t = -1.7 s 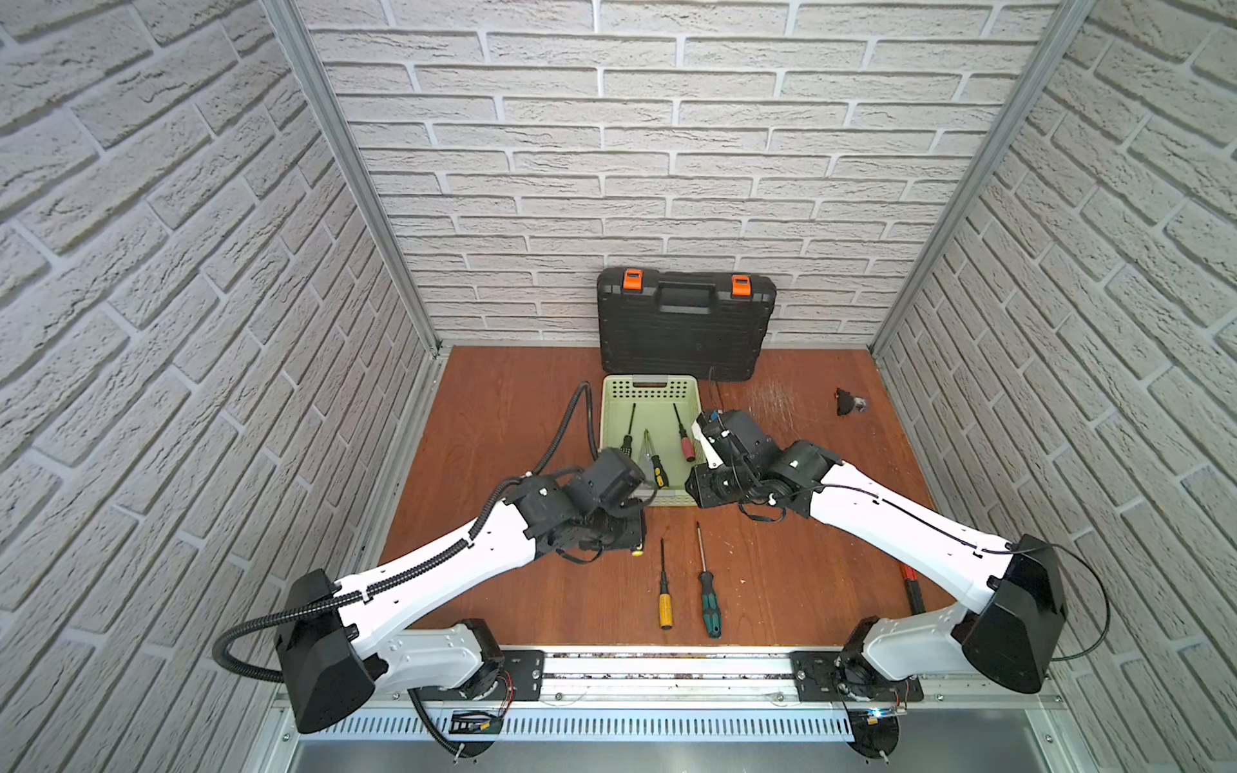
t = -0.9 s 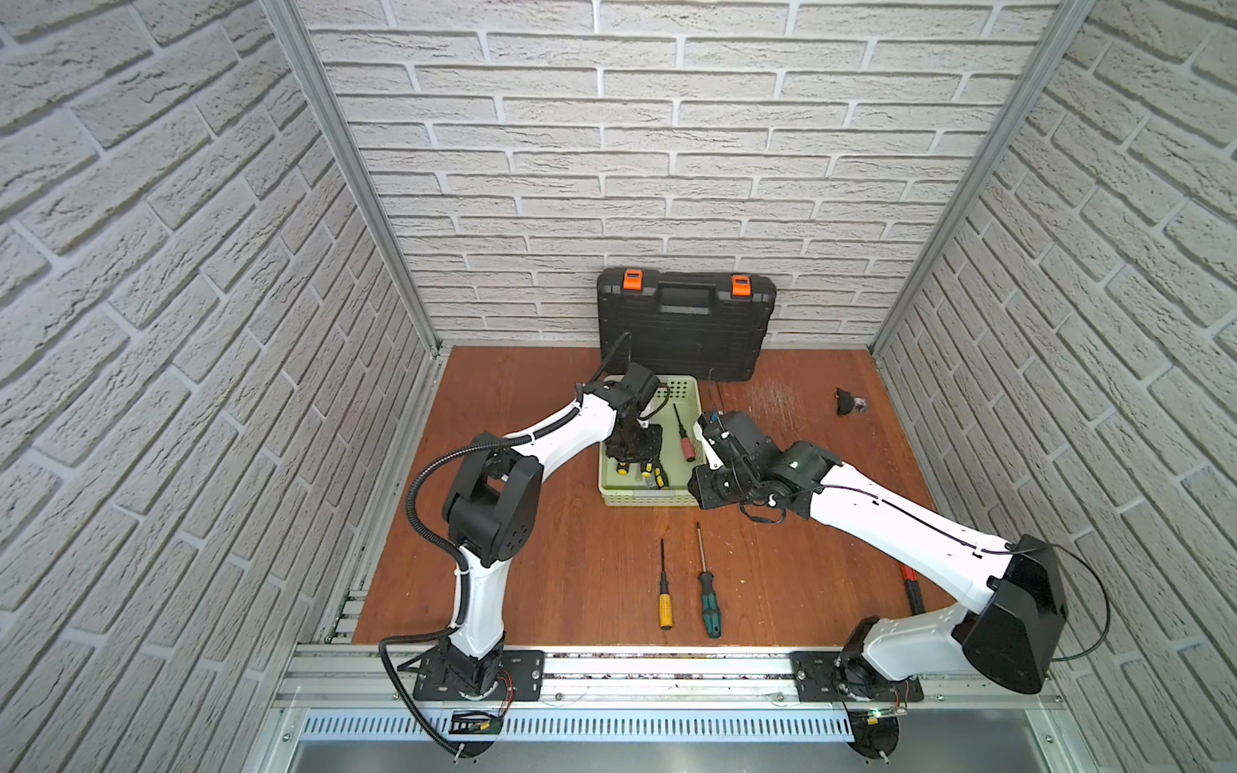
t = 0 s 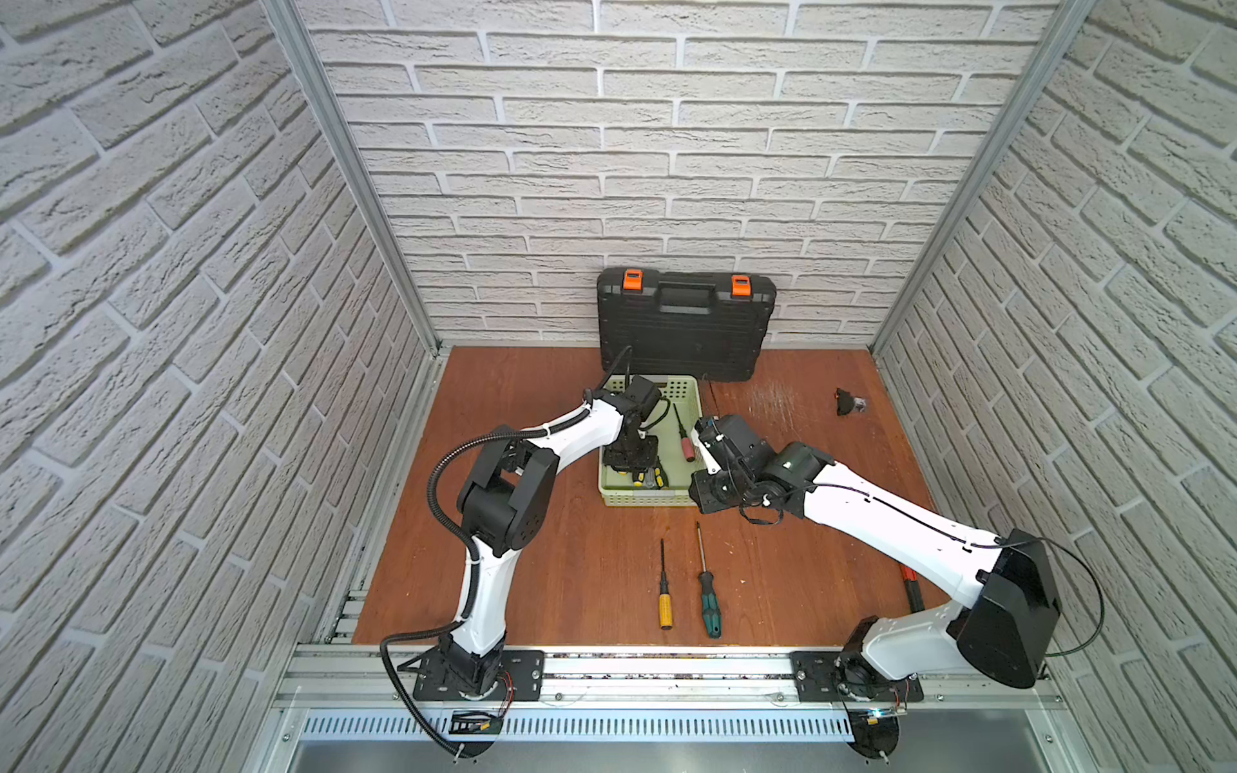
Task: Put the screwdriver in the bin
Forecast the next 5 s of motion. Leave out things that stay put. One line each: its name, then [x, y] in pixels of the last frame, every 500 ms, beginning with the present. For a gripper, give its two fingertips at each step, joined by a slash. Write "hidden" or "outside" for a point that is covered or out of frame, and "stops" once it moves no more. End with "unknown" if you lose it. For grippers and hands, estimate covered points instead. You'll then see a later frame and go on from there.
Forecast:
green-handled screwdriver: [707, 584] [707, 584] [707, 584] [707, 584] [707, 584] [715, 587] [717, 569] [697, 480] [676, 444] [673, 453] [672, 454]
robot's left gripper: [637, 470]/[647, 470] [633, 469]/[649, 470] [622, 450]/[645, 450] [586, 480]/[611, 478] [566, 493]/[591, 490] [560, 493]/[585, 490] [557, 494]/[583, 491] [548, 491]/[574, 487] [530, 505]/[557, 499] stops
robot's right gripper: [690, 494]/[704, 490] [692, 495]/[706, 491] [697, 518]/[715, 514] [698, 577]/[722, 571] [695, 598]/[717, 593] [697, 600]/[710, 597] [713, 594]/[727, 591] [680, 473]/[694, 471] [665, 447]/[676, 445] [664, 462]/[675, 459] [665, 462]/[677, 460]

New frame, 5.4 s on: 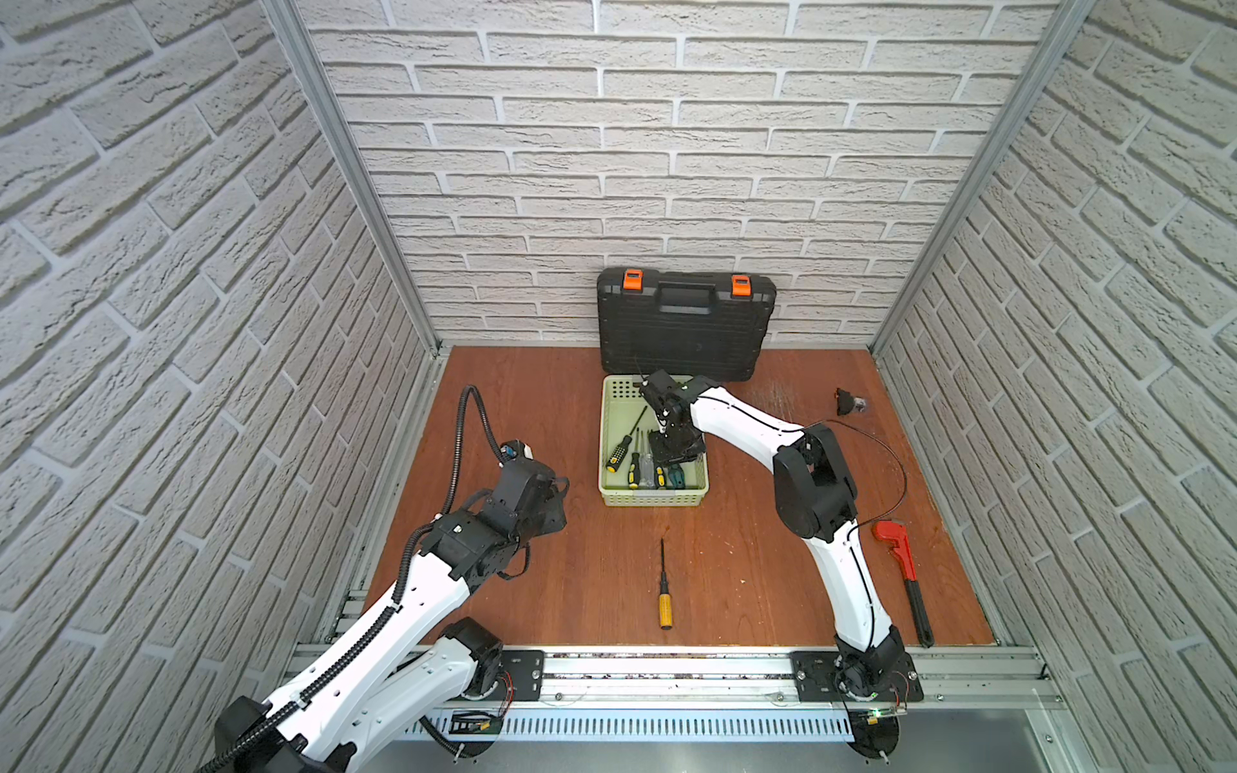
yellow-handled screwdriver: [665, 586] [665, 586] [665, 586] [665, 586] [665, 586] [664, 586] [661, 578] [645, 512] [629, 455] stops
robot's left gripper: [534, 505]/[560, 498] [548, 508]/[577, 500] [577, 531]/[605, 529] [635, 572]/[663, 576] [649, 606]/[677, 611] [654, 610]/[673, 613] [659, 609]/[671, 611] [641, 544]/[653, 544] [631, 458]/[641, 458] [632, 462]/[642, 462] [629, 467]/[639, 467]
robot's right gripper: [666, 463]/[677, 461] [664, 457]/[680, 454] [661, 446]/[679, 442] [697, 487]/[715, 483] [713, 478]/[733, 474] [715, 480]/[734, 477] [716, 483]/[735, 480] [715, 475]/[733, 473] [702, 463]/[721, 460] [699, 466]/[718, 462] [695, 470]/[713, 466]

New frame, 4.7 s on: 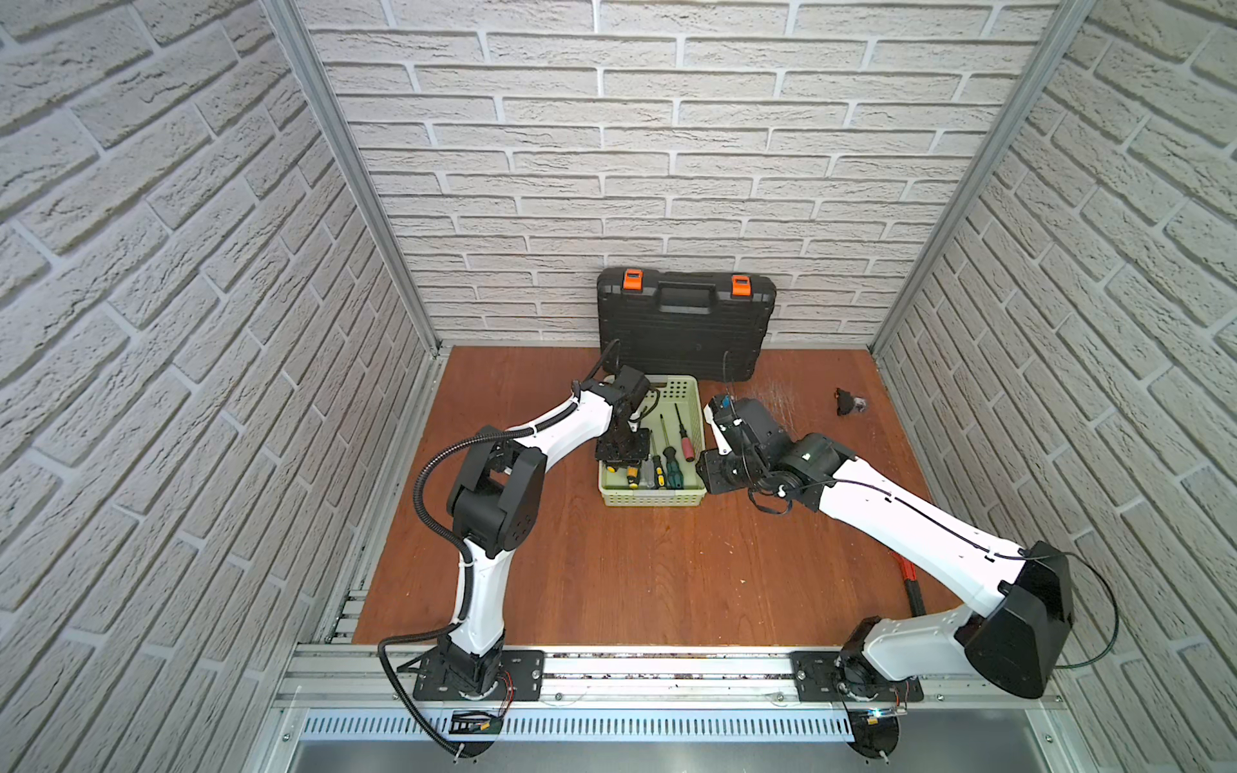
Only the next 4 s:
robot's left gripper: [631, 466]/[641, 466] [626, 471]/[636, 471] [622, 473]/[637, 473] [619, 457]/[640, 457] [587, 441]/[625, 440] [489, 454]/[540, 447] [460, 473]/[509, 470] [457, 459]/[503, 453] [462, 458]/[507, 452]
robot's right gripper: [697, 468]/[716, 464] [694, 471]/[712, 467] [691, 471]/[710, 467] [691, 472]/[709, 468] [701, 459]/[727, 453] [759, 431]/[814, 420] [787, 453]/[838, 449] [774, 461]/[818, 458] [772, 456]/[816, 453]

